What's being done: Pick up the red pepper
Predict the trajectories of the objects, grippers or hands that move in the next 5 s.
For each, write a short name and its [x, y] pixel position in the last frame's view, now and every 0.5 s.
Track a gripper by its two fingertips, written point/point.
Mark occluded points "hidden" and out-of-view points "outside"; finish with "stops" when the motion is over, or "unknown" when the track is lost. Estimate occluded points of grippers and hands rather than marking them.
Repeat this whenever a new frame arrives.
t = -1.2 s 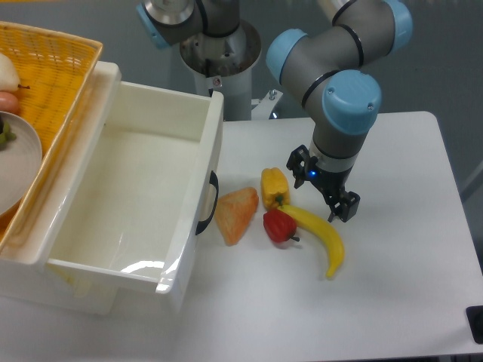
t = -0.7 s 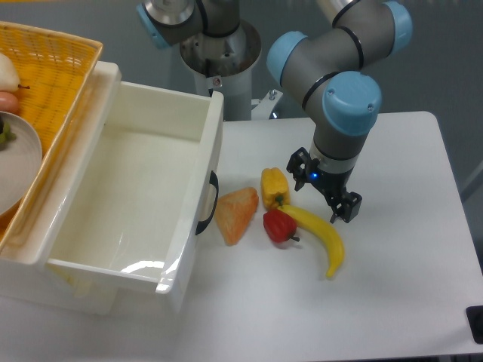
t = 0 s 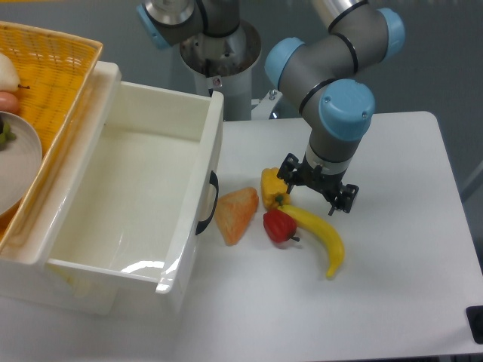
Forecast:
red pepper: [280, 226] [280, 226] [280, 226] [280, 226] [280, 226] [280, 226] [280, 226] [280, 227] [281, 228] [286, 228] [294, 225]
gripper: [330, 211]/[291, 192] [328, 208]/[287, 200] [310, 217]/[270, 215] [308, 219]/[269, 220] [302, 225]/[264, 227] [301, 226]/[264, 228] [301, 227]/[263, 228] [297, 227]/[265, 229] [296, 231]/[270, 232] [295, 233]/[274, 234] [306, 240]/[283, 237]

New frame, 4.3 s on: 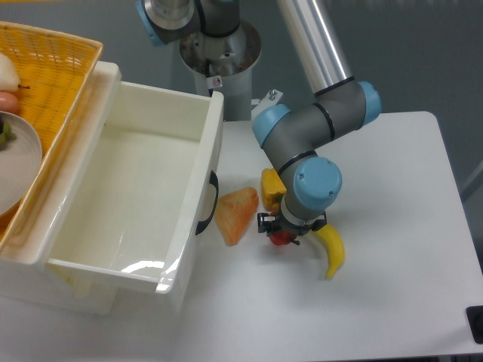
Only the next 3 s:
red pepper: [282, 230] [290, 226] [298, 222] [301, 216] [287, 199] [270, 185] [261, 181]
gripper: [294, 232]/[272, 233] [299, 236]/[277, 235] [316, 234]/[294, 229] [313, 221]/[291, 211] [299, 210]/[280, 196] [277, 191]/[261, 174] [270, 191]/[254, 173]

